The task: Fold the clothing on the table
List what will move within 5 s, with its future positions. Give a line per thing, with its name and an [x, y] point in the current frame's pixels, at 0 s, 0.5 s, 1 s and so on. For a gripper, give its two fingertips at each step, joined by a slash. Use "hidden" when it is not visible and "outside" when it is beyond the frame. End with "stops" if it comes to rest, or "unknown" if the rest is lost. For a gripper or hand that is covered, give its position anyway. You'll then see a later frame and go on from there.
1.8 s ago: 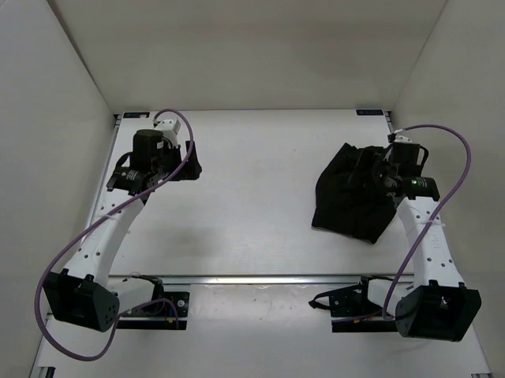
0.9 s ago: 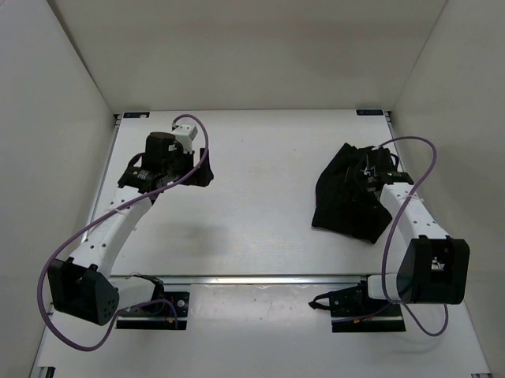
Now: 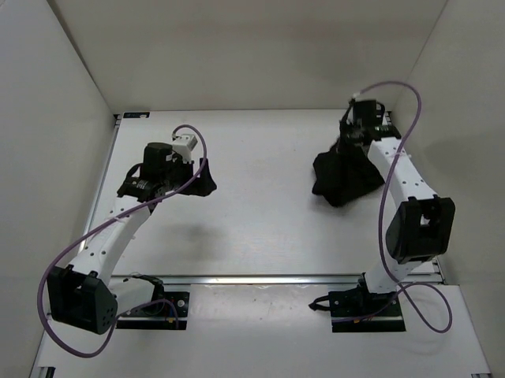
black pleated skirt: [346, 173] [320, 194] [293, 214] [271, 232] [270, 228] [265, 176] [266, 142] [292, 176] [301, 193] stops
robot's left gripper: [192, 181]/[216, 185] [189, 163]/[212, 165] [201, 189]/[221, 192] [211, 199]/[230, 202] [207, 196]/[228, 200] [201, 194]/[223, 198] [186, 174]/[210, 177] [188, 176]/[212, 178] [203, 189]/[224, 188] [219, 184]/[234, 180] [227, 182]/[240, 177]
robot's right gripper: [339, 151]/[339, 151] [303, 109]/[303, 109] [300, 209]/[321, 209] [316, 218]/[340, 221] [317, 230]/[337, 236] [316, 215]/[316, 215] [293, 81]/[293, 81] [314, 219]/[314, 219] [317, 189]/[337, 193] [292, 199]/[311, 203] [287, 187]/[305, 190]

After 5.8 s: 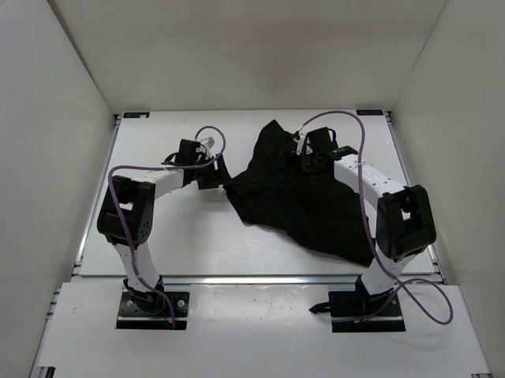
black pleated skirt: [303, 197] [303, 196] [297, 187] [262, 158] [249, 196] [248, 198] [248, 201] [249, 196] [253, 183] [254, 195] [253, 195]
robot's left gripper: [219, 185]/[234, 182] [225, 188]/[235, 185] [229, 180]/[229, 180] [195, 162]/[195, 162] [194, 205]/[194, 205] [199, 217]/[199, 217] [202, 228]/[202, 228] [198, 227]/[198, 227] [205, 222]/[205, 222] [205, 234]/[205, 234] [205, 237]/[205, 237]
robot's right gripper: [277, 185]/[294, 184] [277, 188]/[290, 187] [284, 175]/[284, 175] [294, 145]/[294, 145] [305, 224]/[318, 224] [285, 247]/[299, 250] [265, 256]/[279, 260] [264, 254]/[264, 254] [301, 201]/[301, 201] [291, 228]/[305, 232] [291, 241]/[302, 245]

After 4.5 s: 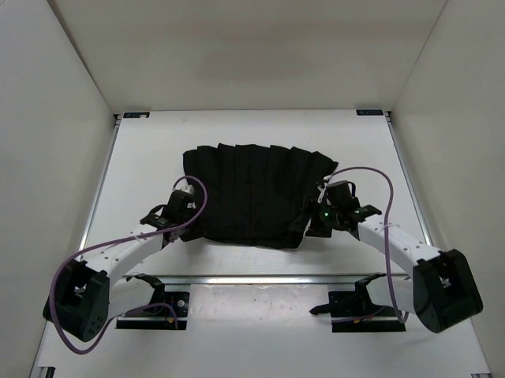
black pleated skirt: [254, 195] [253, 195] [254, 190] [265, 164] [283, 114] [272, 150] [270, 174] [279, 130] [268, 152] [263, 187] [263, 190]
robot's left gripper: [205, 234]/[205, 234] [205, 237]/[205, 237] [204, 236]/[204, 236] [216, 215]/[216, 215] [224, 103]/[224, 103] [218, 197]/[218, 197] [212, 203]/[212, 203] [217, 121]/[217, 121] [208, 202]/[208, 202] [215, 176]/[215, 176] [201, 155]/[215, 154]
robot's right gripper: [291, 228]/[305, 232] [291, 241]/[302, 245] [301, 223]/[301, 223] [309, 203]/[309, 203] [330, 83]/[330, 83] [318, 207]/[318, 207] [314, 213]/[314, 213] [316, 116]/[316, 116] [314, 207]/[314, 207] [310, 184]/[310, 184] [305, 167]/[312, 169]

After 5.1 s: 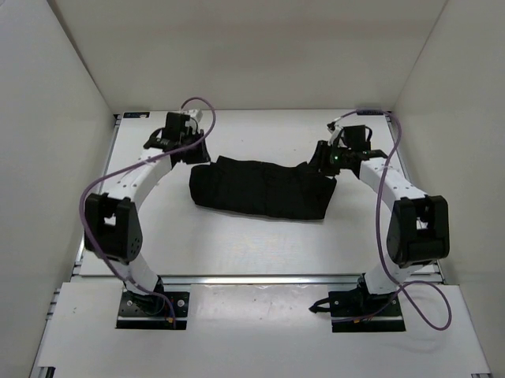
black pleated skirt: [263, 189] [263, 189] [263, 189] [263, 189] [263, 187] [266, 181] [266, 180] [259, 183] stops
robot's left gripper: [206, 158]/[211, 158] [217, 195]/[217, 195] [209, 179]/[209, 179] [201, 190]/[201, 190] [201, 196]/[201, 196] [240, 204]/[240, 204] [250, 200]/[250, 200] [218, 191]/[218, 191] [220, 195]/[220, 195] [252, 173]/[252, 173] [243, 189]/[243, 189]
robot's right gripper: [306, 171]/[309, 172] [306, 198]/[307, 198] [313, 187]/[331, 192] [311, 204]/[324, 207] [317, 202]/[317, 202] [305, 162]/[305, 162] [262, 181]/[262, 181] [251, 184]/[251, 184] [237, 181]/[247, 181] [287, 168]/[287, 168] [277, 179]/[277, 179]

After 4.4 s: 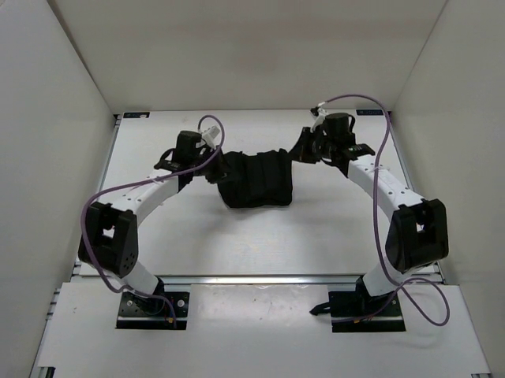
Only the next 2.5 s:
robot's left gripper: [241, 177]/[241, 177] [249, 182]/[249, 182] [234, 195]/[234, 195] [245, 171]/[245, 171] [228, 214]/[228, 214] [195, 171]/[222, 169]
robot's right gripper: [286, 157]/[286, 157] [277, 177]/[277, 177] [281, 185]/[281, 185] [274, 157]/[274, 157] [277, 190]/[277, 190] [283, 140]/[304, 140]

